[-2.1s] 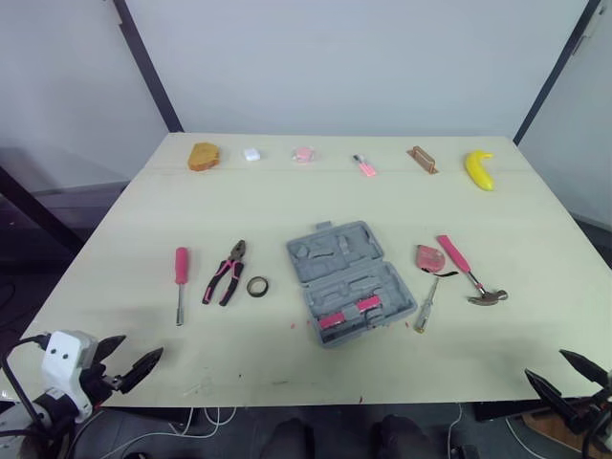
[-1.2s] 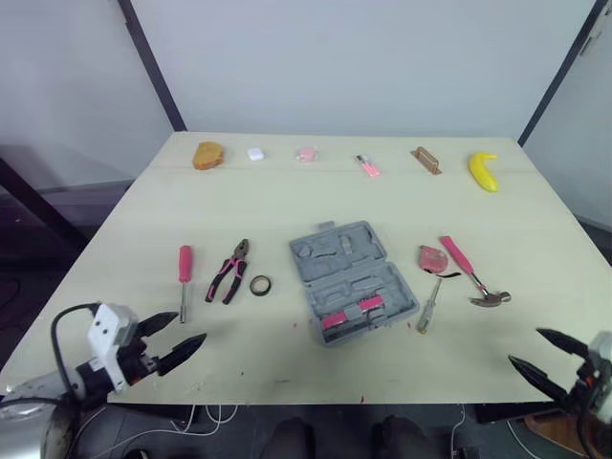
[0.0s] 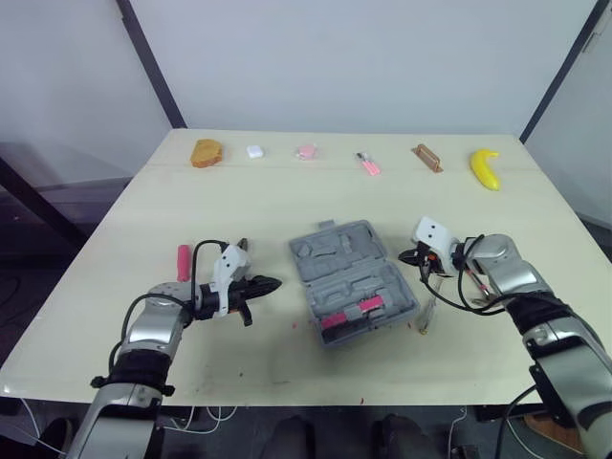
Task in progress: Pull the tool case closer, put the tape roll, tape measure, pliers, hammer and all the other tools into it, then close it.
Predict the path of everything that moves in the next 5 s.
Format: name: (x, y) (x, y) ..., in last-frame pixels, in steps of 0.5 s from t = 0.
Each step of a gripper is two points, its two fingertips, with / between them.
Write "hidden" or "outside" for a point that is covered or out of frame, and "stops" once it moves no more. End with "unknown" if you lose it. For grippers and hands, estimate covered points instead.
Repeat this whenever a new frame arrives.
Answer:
grey tool case: (353, 284) (350, 285) (347, 285) (345, 286) (342, 290) (344, 305) (349, 329) (351, 339) (352, 345) (353, 353) (355, 360)
left gripper: (280, 280)/(282, 283) (285, 281)/(286, 284) (289, 282)/(291, 285) (293, 285)/(295, 287) (296, 288)/(297, 291) (296, 299)/(298, 301) (300, 317)/(302, 319) (302, 326)/(304, 328) (301, 332)/(303, 335) (302, 341)/(303, 344) (302, 349)/(303, 352)
right gripper: (399, 255)/(398, 258) (391, 258)/(390, 261) (383, 261)/(382, 263) (378, 263)/(377, 265) (376, 268)/(375, 270) (381, 287)/(380, 289) (392, 316)/(391, 318) (396, 326)/(395, 328) (396, 331)/(395, 333) (399, 340)/(398, 342) (402, 349)/(401, 352)

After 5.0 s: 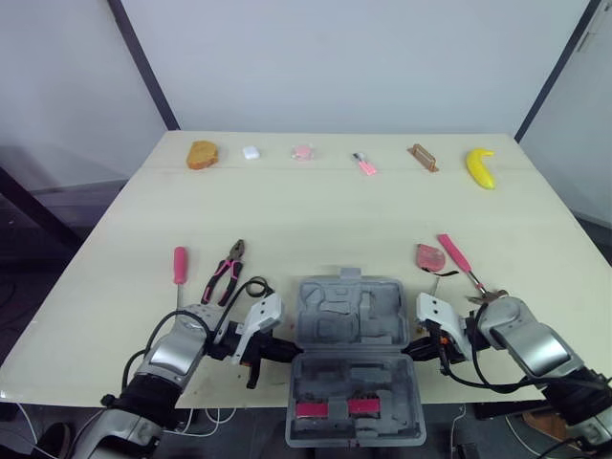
left gripper: (302, 349)/(303, 352) (301, 347)/(302, 350) (301, 346)/(302, 349) (297, 343)/(298, 346) (272, 329)/(273, 332) (230, 319)/(231, 322) (173, 326)/(189, 330) (150, 335)/(185, 344) (159, 324)/(194, 335) (188, 308)/(217, 327) (236, 290)/(249, 326)
right gripper: (402, 349)/(401, 352) (400, 345)/(399, 348) (401, 344)/(400, 346) (409, 341)/(408, 343) (430, 323)/(429, 325) (473, 314)/(472, 316) (539, 325)/(524, 333) (567, 336)/(533, 354) (549, 324)/(516, 346) (504, 309)/(480, 341) (454, 307)/(443, 351)

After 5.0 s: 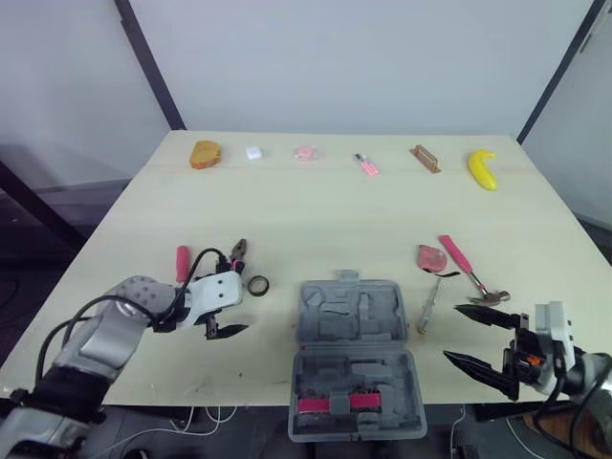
black tape roll: (258, 286) hidden hidden hidden hidden (312, 296) (321, 292) stops
left gripper: (236, 290)/(249, 326) (247, 287)/(243, 317) (255, 289)/(246, 319) (261, 289)/(256, 307) (273, 290)/(271, 298) (308, 295)/(305, 304) (324, 293)/(322, 302) (327, 292)/(324, 300) (326, 293)/(323, 301) (324, 294)/(321, 302) (324, 291)/(320, 307)
right gripper: (454, 307)/(443, 351) (445, 291)/(434, 339) (442, 291)/(437, 344) (440, 292)/(435, 346) (440, 293)/(435, 348) (449, 294)/(445, 348) (457, 298)/(452, 351) stops

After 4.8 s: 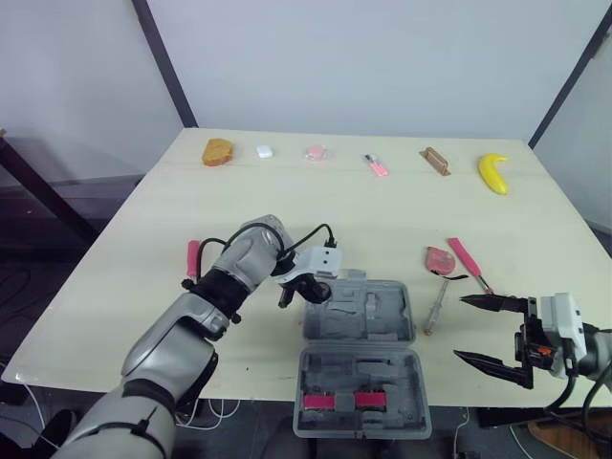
left gripper: (323, 295)/(320, 302) (325, 287)/(320, 315) (329, 279)/(325, 306) (333, 272)/(332, 292) (334, 266)/(335, 279) (335, 273)/(336, 284) (339, 282)/(341, 294) (339, 283)/(342, 295) (304, 271)/(308, 281) (255, 281)/(268, 292) (197, 307)/(223, 320)
right gripper: (460, 298)/(453, 352) (461, 298)/(454, 350) (457, 295)/(448, 345) (452, 290)/(441, 340) (444, 291)/(431, 339) (441, 290)/(428, 338) (437, 288)/(425, 337) (434, 288)/(422, 337) (449, 282)/(431, 324) (481, 294)/(456, 327) (524, 316)/(492, 342)

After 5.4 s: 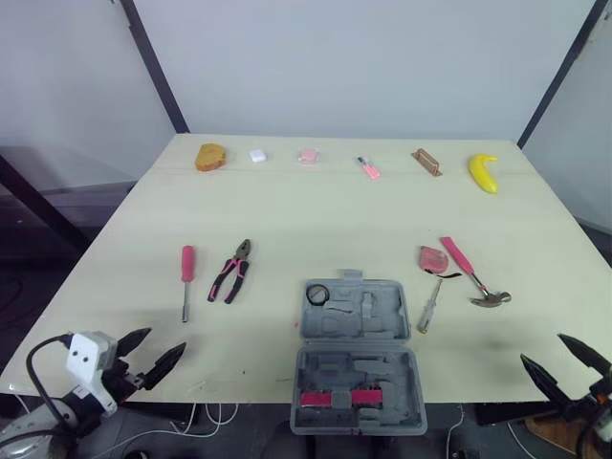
pink tape measure: (433, 259) (433, 259) (433, 259) (433, 259) (433, 259) (433, 259) (433, 259) (432, 258) (430, 257) (423, 260) (417, 265)
clear tester screwdriver: (429, 307) (429, 307) (429, 307) (429, 307) (428, 309) (440, 306) (445, 305) (444, 304) stops
left gripper: (151, 328)/(186, 342) (202, 294)/(230, 320) (255, 265)/(276, 302) (278, 259)/(295, 300) (286, 259)/(301, 303) (286, 259)/(301, 303) (284, 261)/(300, 304) (284, 261)/(299, 304) (284, 260)/(299, 303) stops
right gripper: (558, 334)/(520, 354) (505, 289)/(474, 310) (461, 264)/(433, 282) (444, 264)/(421, 280) (437, 269)/(422, 284) (428, 271)/(422, 278) (428, 272)/(423, 277) (426, 269)/(421, 275) (423, 266)/(418, 272) (416, 267)/(412, 272) (411, 274)/(408, 278)

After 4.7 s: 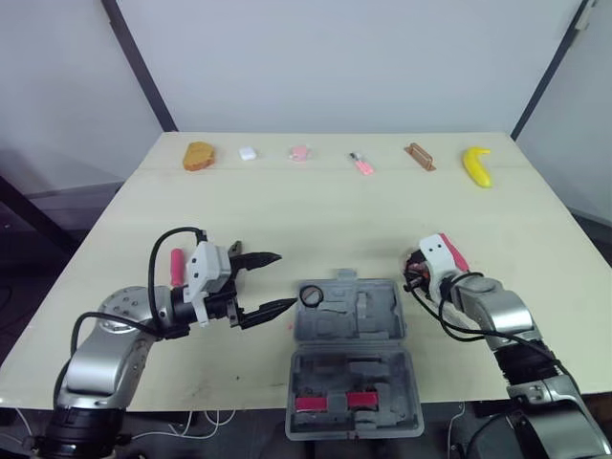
pink tape measure: (419, 263) (415, 267) (417, 265) (429, 266) (448, 279) (465, 311) (437, 293) (435, 312) (433, 331) (434, 346) (435, 355)
clear tester screwdriver: (440, 302) (440, 302) (440, 302) (445, 305) (456, 314) (481, 351) stops
left gripper: (282, 256)/(297, 298) (283, 256)/(298, 298) (283, 256)/(298, 299) (286, 257)/(300, 301) (293, 258)/(303, 305) (302, 275)/(300, 329) (306, 276)/(304, 329) (303, 277)/(301, 330) (299, 278)/(297, 332) (298, 283)/(294, 338) (297, 287)/(292, 342)
right gripper: (411, 269)/(407, 273) (411, 277)/(408, 281) (422, 276)/(419, 280) (445, 279)/(442, 282) (467, 294)/(464, 297) (486, 328)/(483, 332) (458, 300)/(455, 303) (450, 327)/(447, 330) (442, 353)/(439, 357) (436, 369)/(433, 373) (433, 377)/(430, 381)

